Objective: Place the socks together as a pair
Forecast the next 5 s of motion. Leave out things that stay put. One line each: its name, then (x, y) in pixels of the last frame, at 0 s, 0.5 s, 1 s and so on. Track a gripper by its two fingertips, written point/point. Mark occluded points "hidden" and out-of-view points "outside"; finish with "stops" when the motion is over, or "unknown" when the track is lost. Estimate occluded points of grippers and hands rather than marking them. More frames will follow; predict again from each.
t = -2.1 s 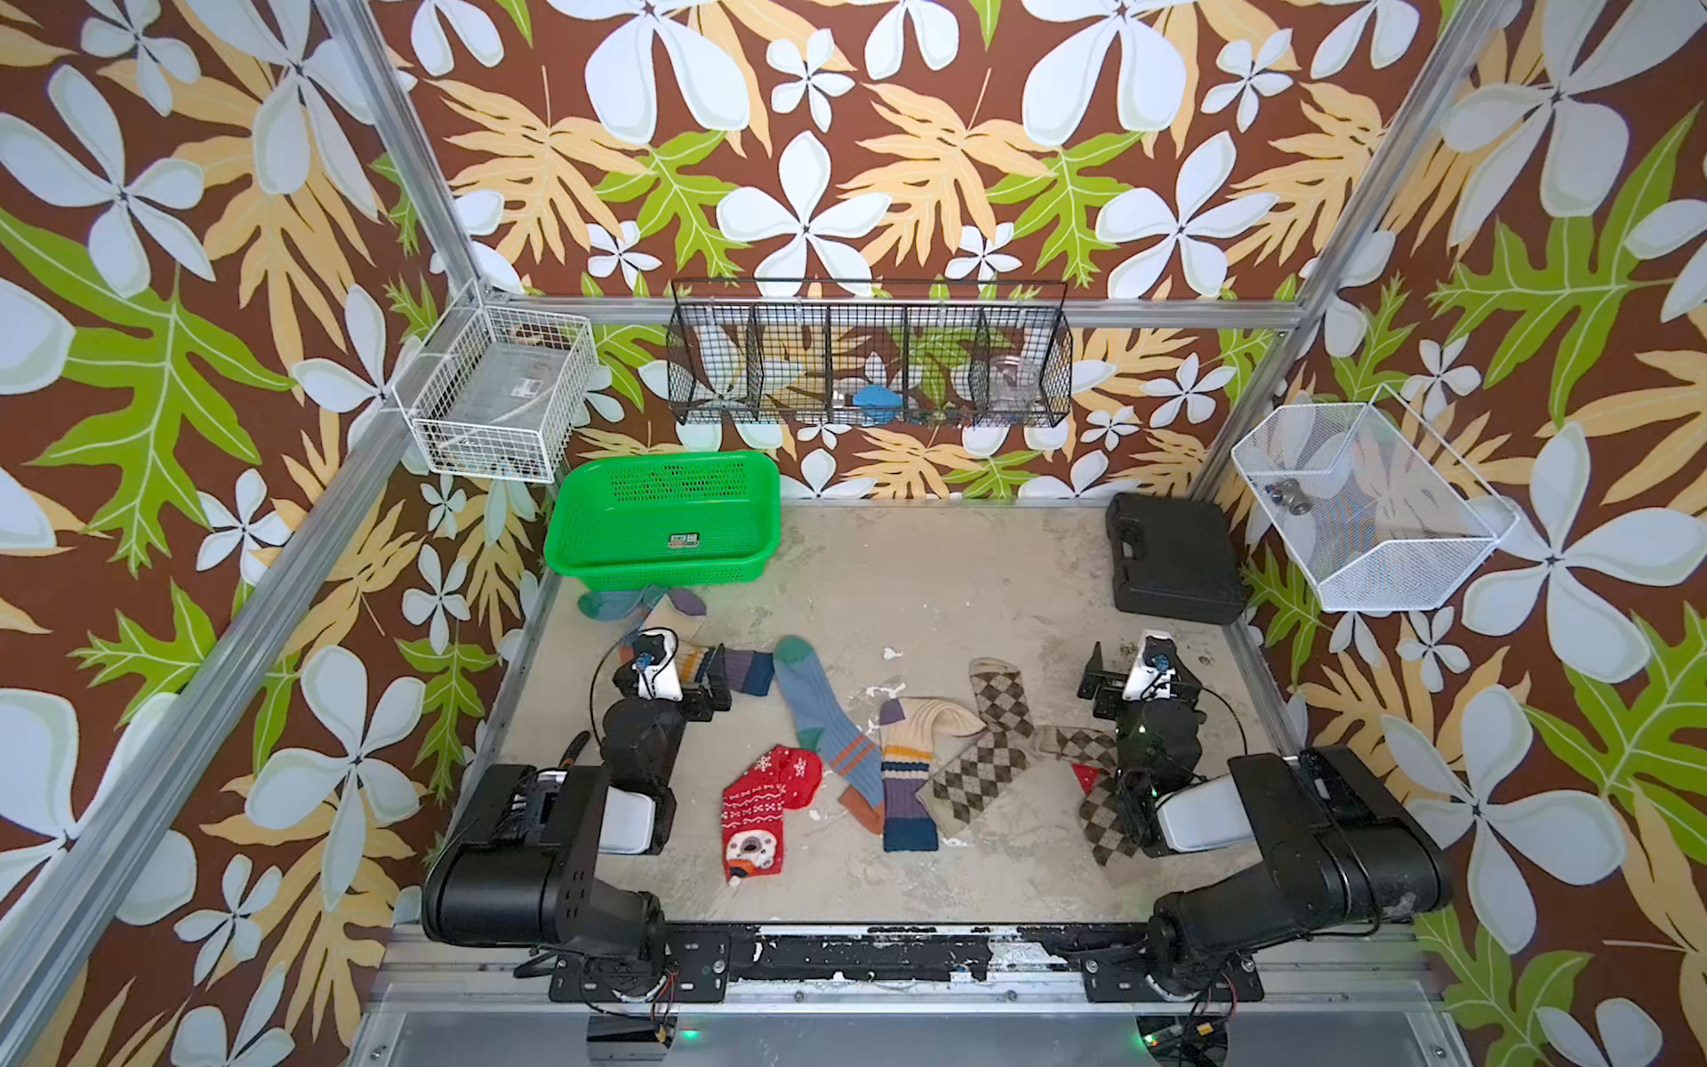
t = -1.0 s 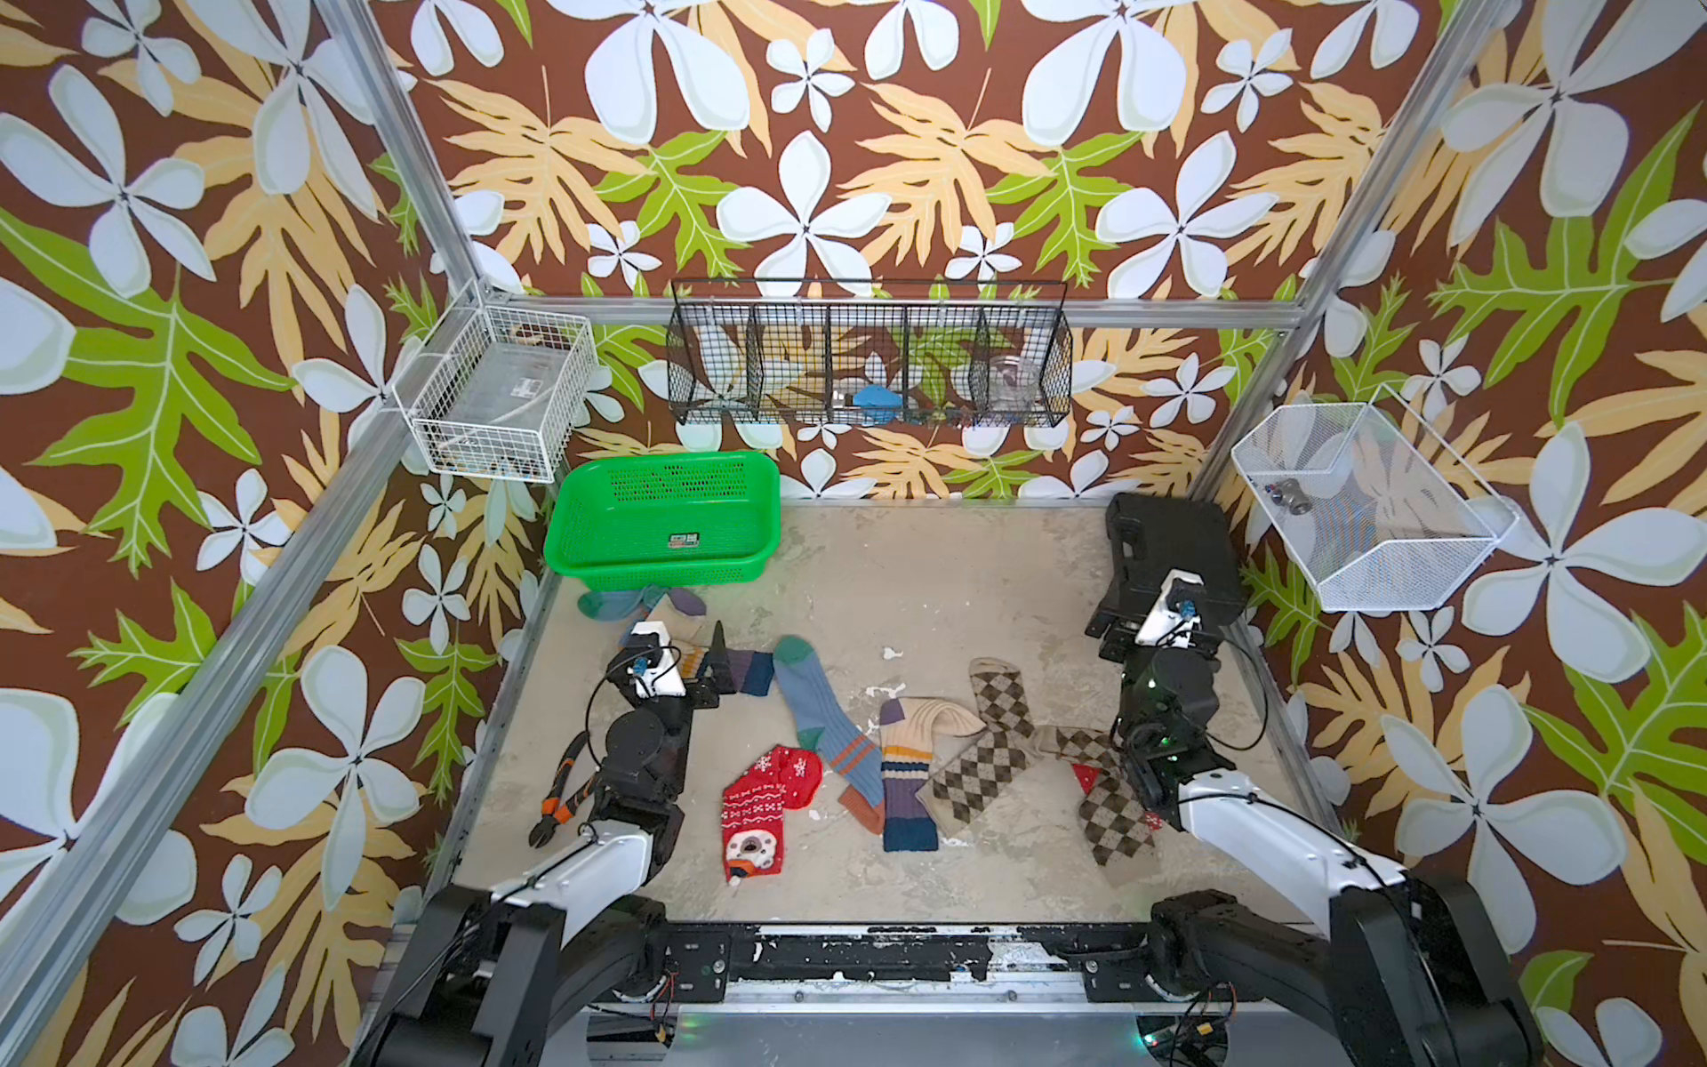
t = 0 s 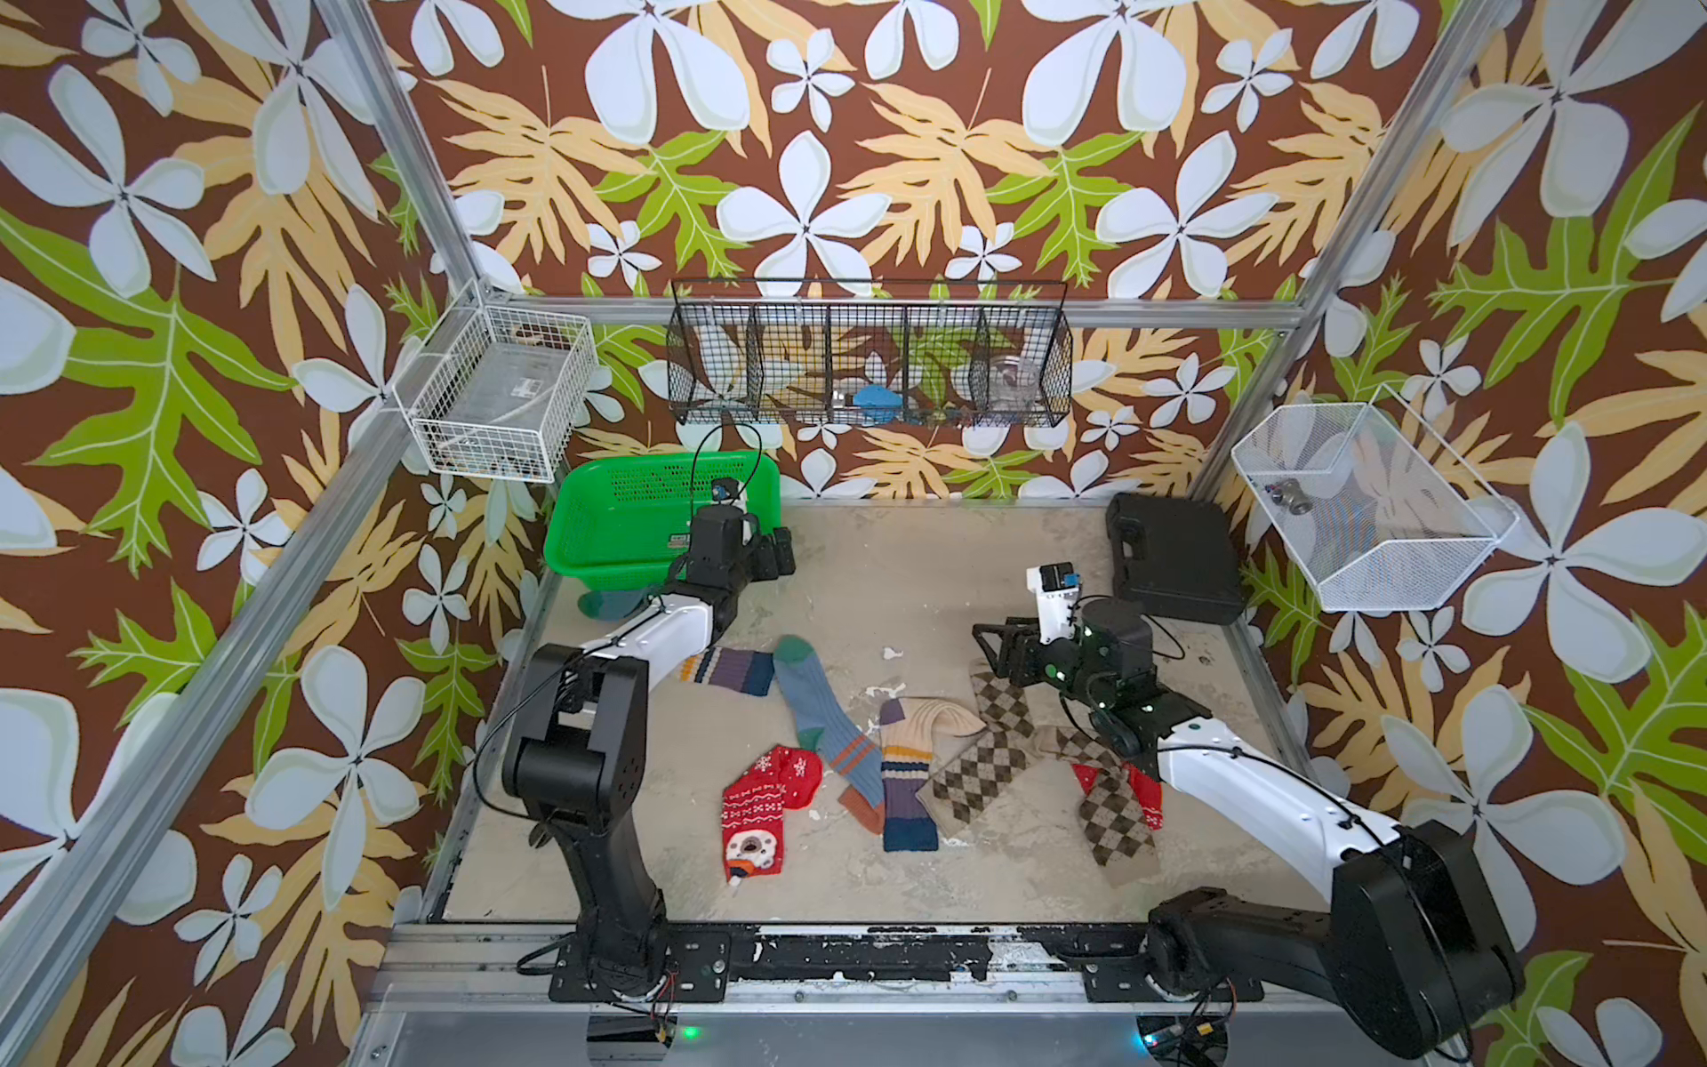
green plastic basket: (664, 517) (666, 520) (699, 535) (789, 567) (853, 582) (853, 582) (853, 582) (875, 573) (890, 547) (900, 537) (904, 542)
robot's left gripper: (735, 540)/(790, 534) (747, 541)/(801, 544) (811, 582)/(861, 589) (895, 619)/(941, 629) (963, 593)/(1005, 601) (804, 639)/(867, 650) (761, 684)/(824, 691) (753, 680)/(816, 687) (753, 685)/(816, 692) stops
robot's right gripper: (975, 628)/(1006, 622) (986, 655)/(1015, 645) (985, 661)/(1014, 651) (991, 661)/(1020, 651) (1018, 646)/(1051, 647) (977, 606)/(1003, 611) (952, 603)/(970, 606) (985, 562)/(991, 564) (990, 538)/(996, 540) (1001, 534)/(1007, 536) (1016, 512)/(1041, 518)

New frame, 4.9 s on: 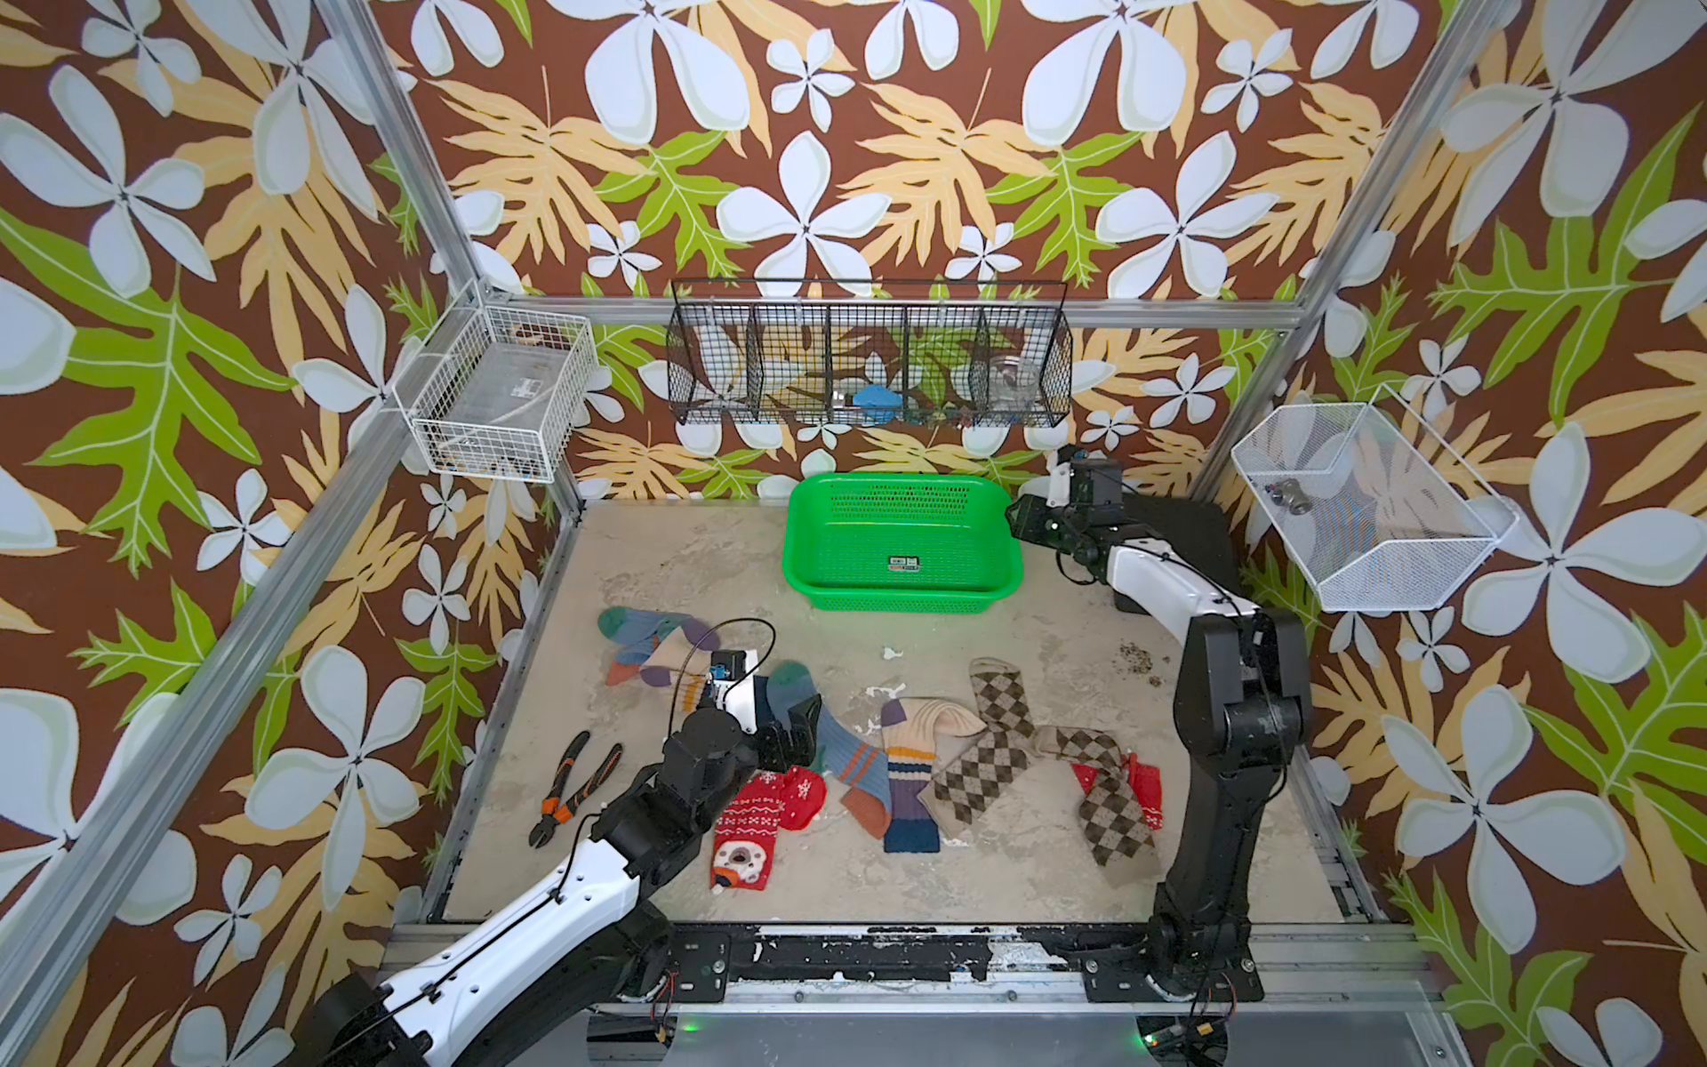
blue sock with green toe: (835, 742) (835, 742) (835, 744) (835, 744) (835, 744) (835, 744) (832, 744) (803, 734) stops
red Christmas sock: (760, 822) (760, 822) (760, 822) (760, 822) (740, 807) (735, 804) (733, 803) (723, 808) stops
brown argyle sock: (987, 744) (987, 744) (987, 744) (987, 744) (990, 744) (992, 744) (992, 744) (1003, 726) (1029, 712) stops
robot's left gripper: (755, 692)/(818, 699) (780, 706)/(839, 716) (786, 737)/(842, 744) (785, 748)/(838, 745) (741, 727)/(791, 710) (753, 710)/(801, 697) (801, 717)/(851, 712) (761, 713)/(810, 698) (749, 684)/(799, 672) (740, 685)/(791, 675) (785, 685)/(835, 681)
robot's right gripper: (1007, 510)/(1030, 516) (965, 643)/(994, 639) (937, 726)/(964, 720) (918, 720)/(929, 719) (872, 701)/(872, 701) (912, 719)/(936, 710) (993, 716)/(1024, 718) (1010, 700)/(1032, 709) (1008, 642)/(1035, 644) (910, 777)/(935, 766) (930, 803)/(951, 793)

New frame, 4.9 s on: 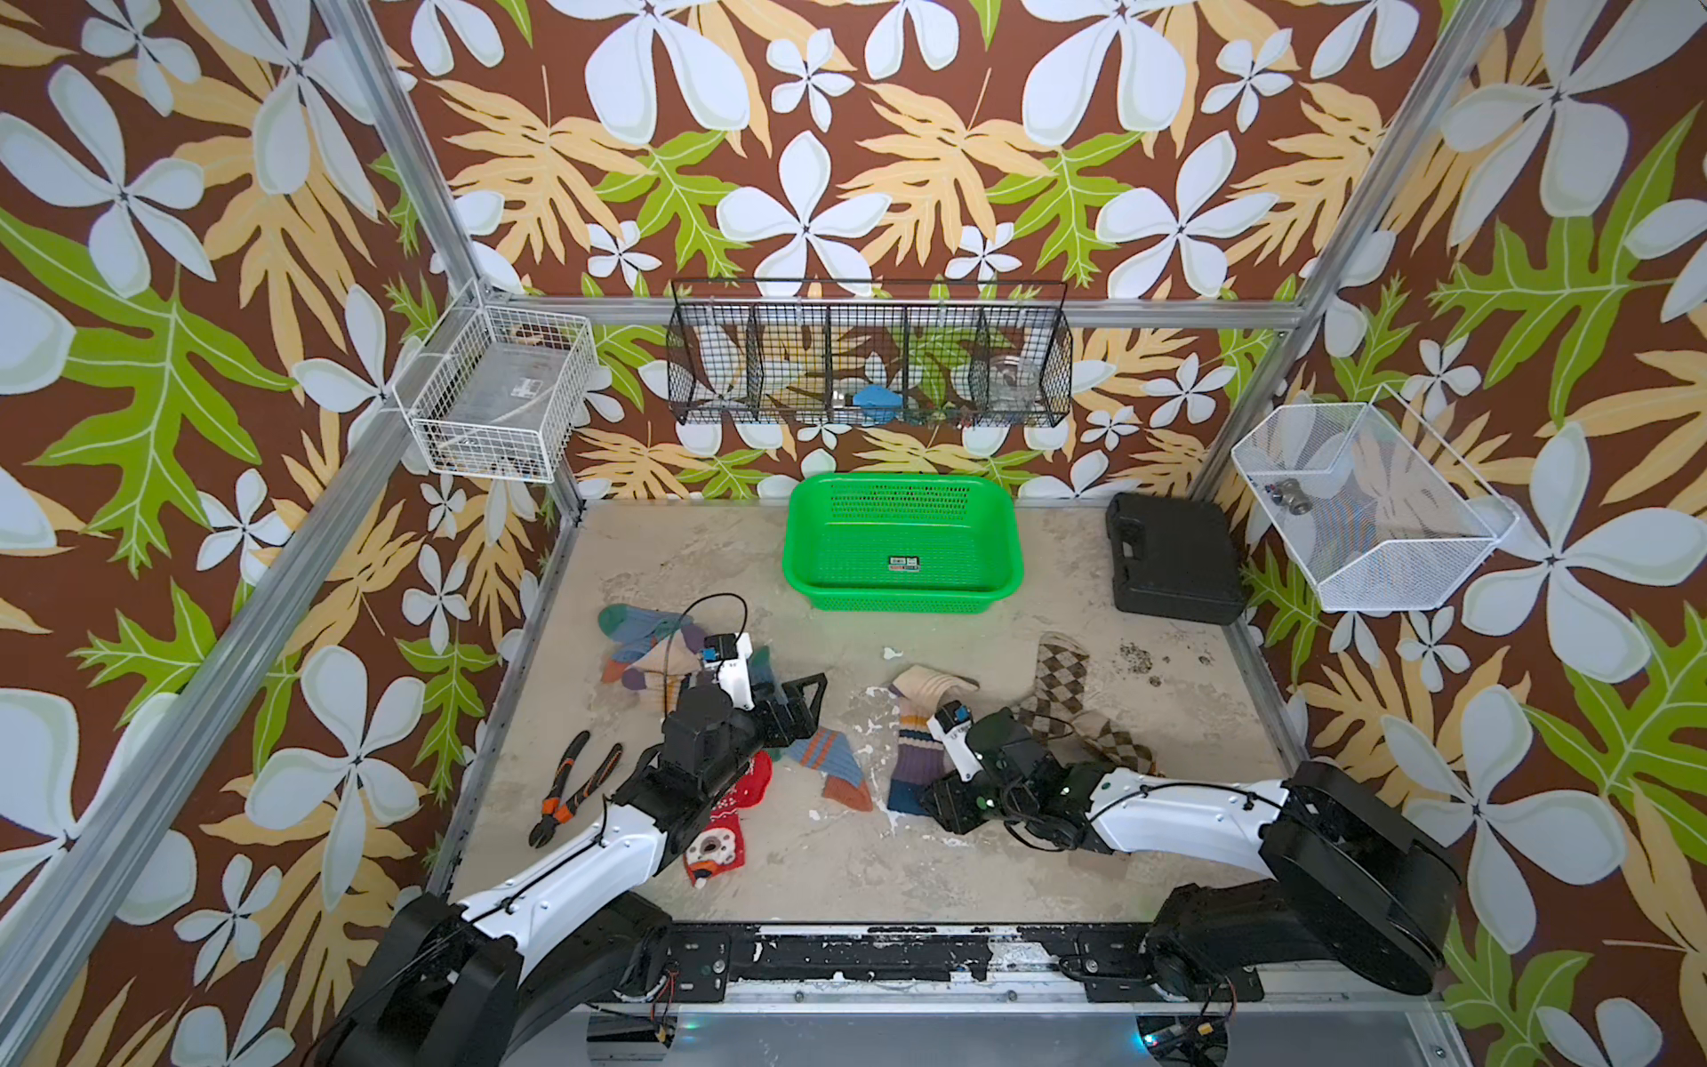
beige and purple striped sock: (923, 731) (947, 747) (947, 747) (931, 752) (896, 752) (890, 745) (885, 717) (885, 711) (893, 695) stops
brown argyle sock: (1040, 707) (1043, 707) (1043, 707) (1043, 707) (1043, 707) (1046, 706) (1059, 700) (1073, 694) (1090, 684) stops
robot's left gripper: (773, 684)/(823, 678) (850, 692)/(900, 697) (892, 681)/(940, 689) (899, 695)/(902, 695) (815, 735)/(849, 732) (803, 690)/(838, 686) (784, 689)/(820, 685) (785, 697)/(820, 692) (782, 699)/(817, 695) (780, 695)/(816, 689) (697, 669)/(735, 653)
robot's right gripper: (920, 801)/(942, 791) (983, 767)/(1006, 762) (983, 743)/(1006, 739) (984, 740)/(1006, 736) (958, 769)/(979, 763) (945, 792)/(964, 787) (957, 699)/(977, 696) (945, 734)/(964, 730) (958, 687)/(976, 689) (966, 655)/(985, 656) (945, 694)/(968, 687)

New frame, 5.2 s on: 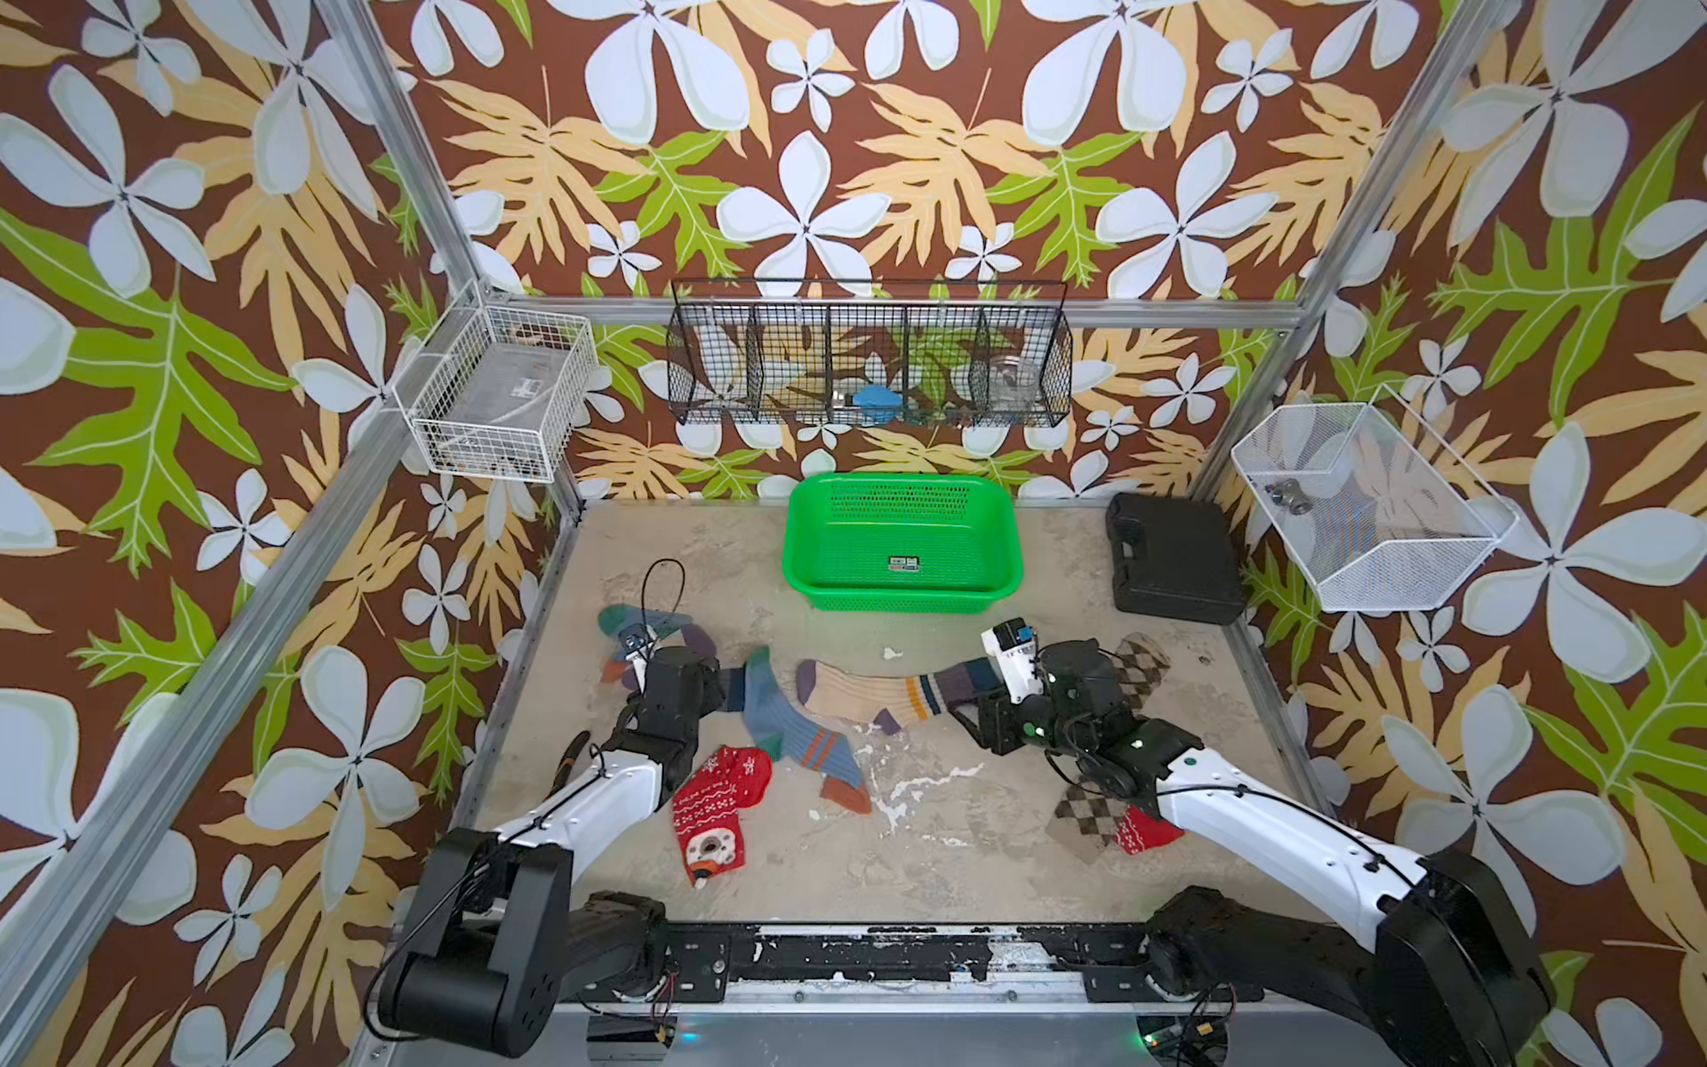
beige and purple striped sock: (688, 675) (688, 675) (692, 675) (716, 671) (808, 697) (881, 719) (925, 734) (942, 741) (946, 743) (968, 757) (961, 755)
robot's left gripper: (661, 686)/(700, 665) (630, 665)/(682, 635) (653, 669)/(673, 659) (692, 623)/(695, 622) (787, 627)/(791, 626) (877, 728)/(880, 728) (934, 699)/(936, 699) (939, 683)/(942, 683) (938, 693)/(942, 692) (868, 721)/(908, 722) (804, 752)/(840, 743)
robot's right gripper: (949, 706)/(972, 697) (954, 721)/(975, 711) (953, 722)/(973, 712) (953, 715)/(972, 705) (958, 704)/(977, 691) (996, 692)/(1017, 686) (990, 696)/(1010, 689) (950, 761)/(963, 738) (928, 751)/(936, 738) (983, 749)/(984, 749) (973, 733)/(973, 733)

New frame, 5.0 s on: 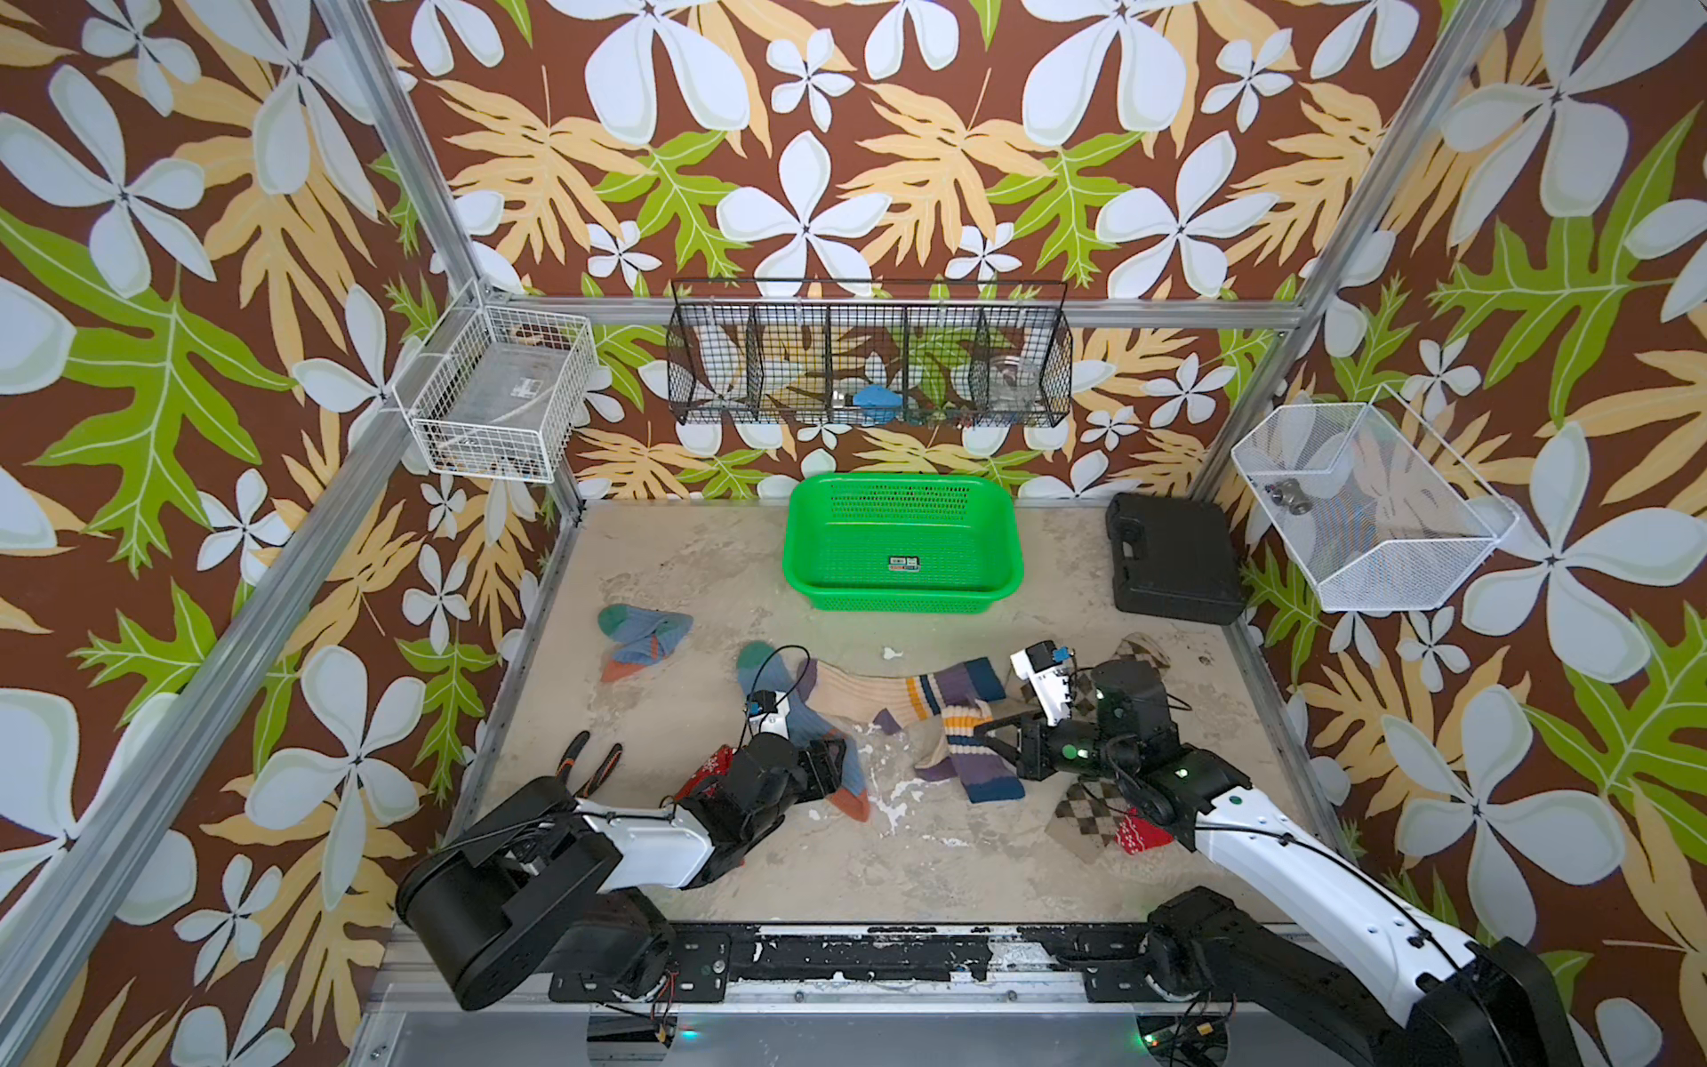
beige and purple striped sock: (963, 755) (942, 763) (909, 787) (971, 774) (971, 771) (967, 772) (963, 773) (955, 772) (928, 764) (901, 765) (891, 763)
blue sock with green toe: (798, 731) (763, 720) stops
robot's left gripper: (804, 754)/(842, 745) (747, 736)/(778, 718) (731, 701)/(763, 686) (823, 750)/(861, 752) (898, 776)/(938, 801) (916, 772)/(933, 781) (901, 764)/(903, 765) (861, 768)/(864, 769) (832, 758)/(835, 759) (803, 743)/(806, 743) (805, 747)/(808, 747)
robot's right gripper: (975, 733)/(975, 733) (942, 751)/(942, 751) (925, 765)/(925, 764) (997, 746)/(1000, 749) (996, 734)/(998, 739) (998, 730)/(1000, 734) (1009, 719)/(1025, 718) (975, 769)/(996, 762) (983, 798)/(1007, 791) (961, 824)/(983, 812) (947, 837)/(967, 822)

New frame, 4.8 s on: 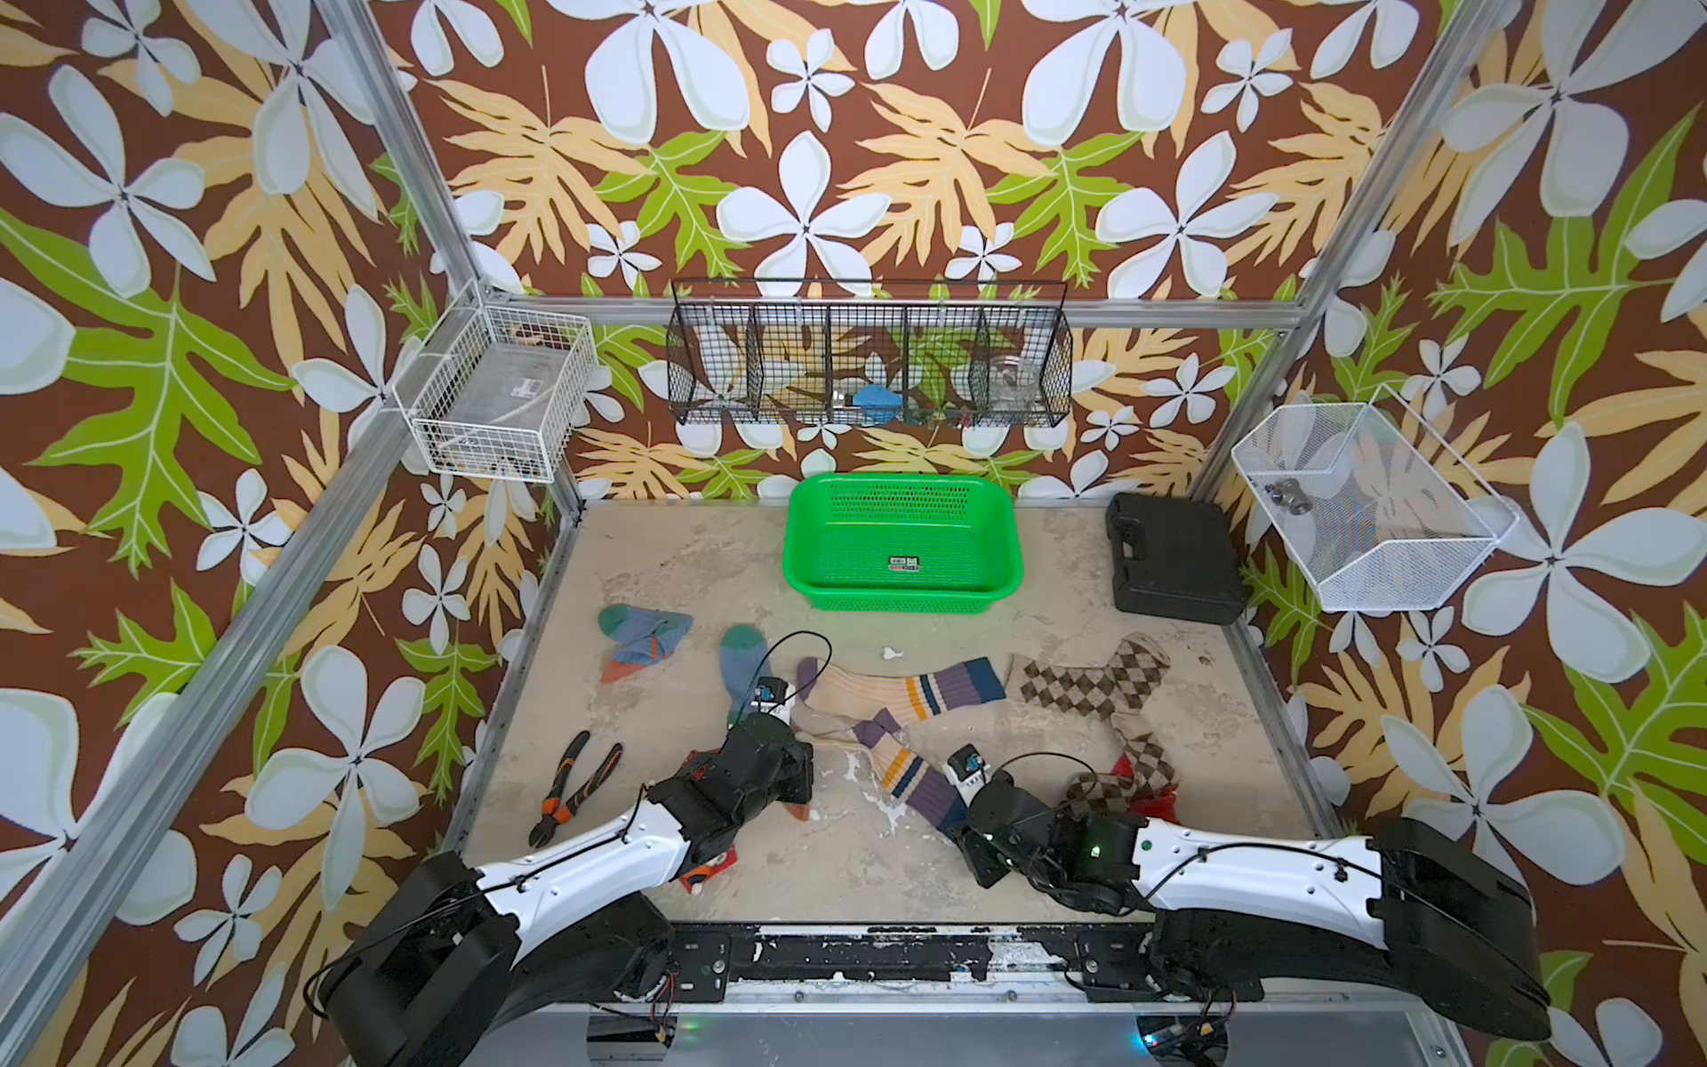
beige and purple striped sock: (893, 763) (888, 763) (901, 790) (920, 789) (920, 776) (926, 759) stops
robot's left gripper: (804, 748)/(807, 749) (806, 746)/(809, 746) (842, 753)/(844, 754) (847, 802)/(850, 802) (837, 810)/(840, 810) (825, 750)/(857, 752) (792, 739)/(833, 742) (769, 743)/(805, 736) (751, 717)/(785, 706) (797, 755)/(837, 754) (824, 758)/(836, 758)
robot's right gripper: (951, 831)/(971, 816) (941, 827)/(945, 823) (929, 823)/(930, 823) (975, 773)/(975, 773) (973, 774)/(973, 774) (1006, 744)/(1007, 745) (1020, 714)/(1036, 717) (1025, 716)/(1042, 718) (1022, 711)/(1040, 714) (1027, 721)/(1049, 727) (1020, 730)/(1041, 735)

